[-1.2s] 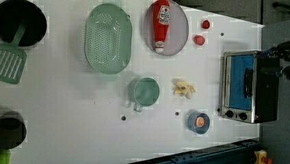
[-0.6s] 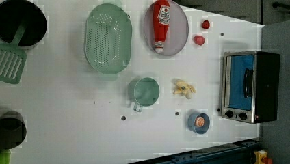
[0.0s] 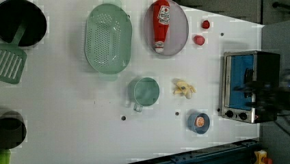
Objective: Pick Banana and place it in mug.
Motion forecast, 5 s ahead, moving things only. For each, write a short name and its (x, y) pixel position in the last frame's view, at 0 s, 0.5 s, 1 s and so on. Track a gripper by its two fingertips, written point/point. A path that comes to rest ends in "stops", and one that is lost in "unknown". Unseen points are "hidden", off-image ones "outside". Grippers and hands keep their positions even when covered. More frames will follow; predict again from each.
peeled yellow toy banana: (184, 89) (184, 89) (184, 89) (184, 88) (192, 88) (224, 89) (240, 89) (200, 96) (172, 96) (151, 95) (147, 92)
black robot gripper: (234, 88)/(247, 104) (195, 91)/(210, 97) (184, 89)/(197, 91) (179, 89)/(187, 89) (188, 90)/(192, 91) (218, 90)/(222, 91) (232, 90)/(237, 92) (193, 98)/(198, 100) (166, 98)/(170, 100) (151, 95)/(158, 100) (158, 88)/(172, 99)

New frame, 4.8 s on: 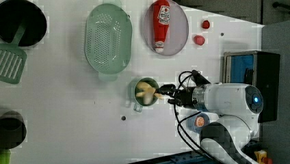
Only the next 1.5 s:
black robot gripper: (155, 91)/(168, 101) (165, 83)/(180, 97) (219, 73)/(235, 92) outside

